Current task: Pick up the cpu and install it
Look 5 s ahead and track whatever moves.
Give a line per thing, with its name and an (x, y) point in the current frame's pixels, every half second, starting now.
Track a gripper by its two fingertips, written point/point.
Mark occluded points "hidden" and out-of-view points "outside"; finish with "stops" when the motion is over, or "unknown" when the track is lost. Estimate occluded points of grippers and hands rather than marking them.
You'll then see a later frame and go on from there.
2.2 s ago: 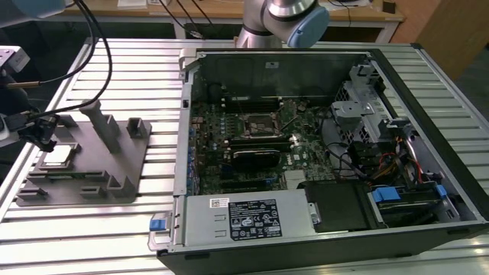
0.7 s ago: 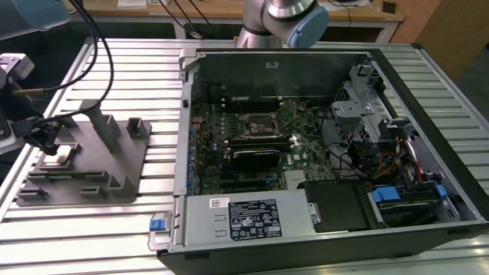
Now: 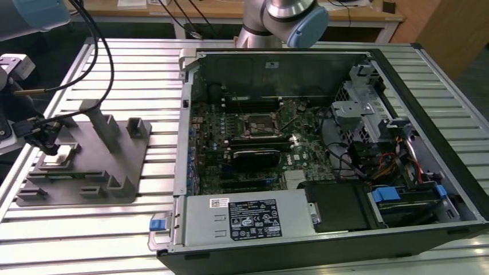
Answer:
gripper: (55, 151)/(55, 151) (55, 151)/(54, 151) (60, 151)/(49, 151) (64, 151)/(45, 151) (66, 151)/(42, 150) (67, 151)/(43, 151) (67, 152)/(44, 152) stops

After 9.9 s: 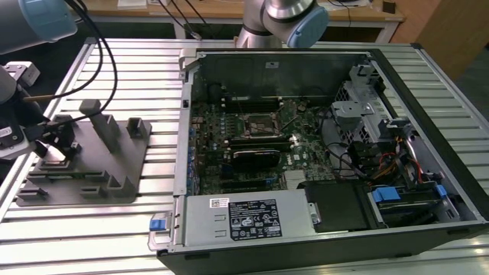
square silver CPU: (56, 154) (53, 151) (51, 149) (49, 147) (46, 145) (42, 142) (38, 139) (36, 136) (32, 133) (29, 130) (25, 126)
gripper: (70, 154)/(48, 154) (68, 152)/(47, 152) (66, 150)/(44, 150) (64, 147)/(42, 148) (61, 144)/(39, 144) (58, 141)/(35, 141) (55, 137)/(32, 138) (53, 135)/(30, 135) (51, 133)/(28, 133) (49, 130)/(24, 130) (45, 126)/(20, 126)

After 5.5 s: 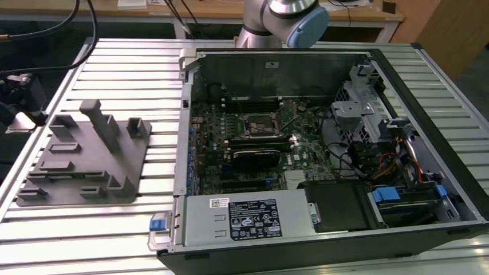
square silver CPU: (21, 123) (17, 118) (12, 115) (9, 111) (6, 107) (2, 102) (0, 96) hidden hidden hidden hidden
gripper: (42, 122)/(16, 122) (37, 117)/(12, 117) (34, 114)/(8, 114) (31, 110)/(5, 111) (28, 106)/(1, 106) (23, 101)/outside (16, 93)/outside (10, 86)/outside (5, 80)/outside (1, 76)/outside (1, 76)/outside

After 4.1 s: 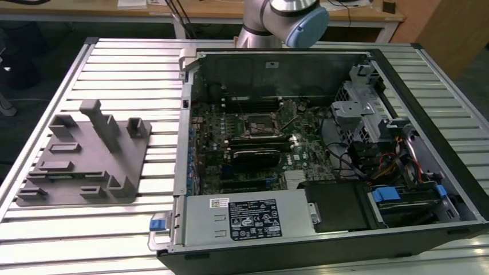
square silver CPU: hidden hidden hidden hidden hidden (4, 75) (13, 75) (21, 75) (31, 75) (41, 75) (50, 75)
gripper: (4, 79)/outside (1, 76)/outside (1, 75)/outside (7, 76)/outside (16, 75)/outside (26, 75)/outside (35, 75)/(5, 75) (45, 75)/(14, 75) (54, 75)/(24, 75) (63, 75)/(33, 75) (71, 75)/(41, 75)

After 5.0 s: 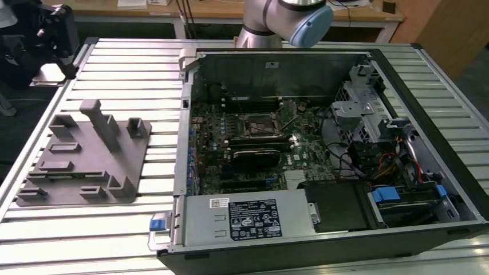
square silver CPU: (50, 75) (59, 75) (67, 75) (75, 75) (83, 75) (94, 75) (105, 75) (116, 74) (128, 74) (141, 74) (156, 73)
gripper: (71, 75)/(41, 75) (80, 75)/(50, 75) (87, 75)/(57, 75) (93, 75)/(64, 75) (101, 75)/(71, 75) (109, 75)/(80, 75) (119, 75)/(90, 75) (132, 75)/(103, 75) (145, 75)/(116, 75) (159, 75)/(130, 75) (173, 74)/(145, 74)

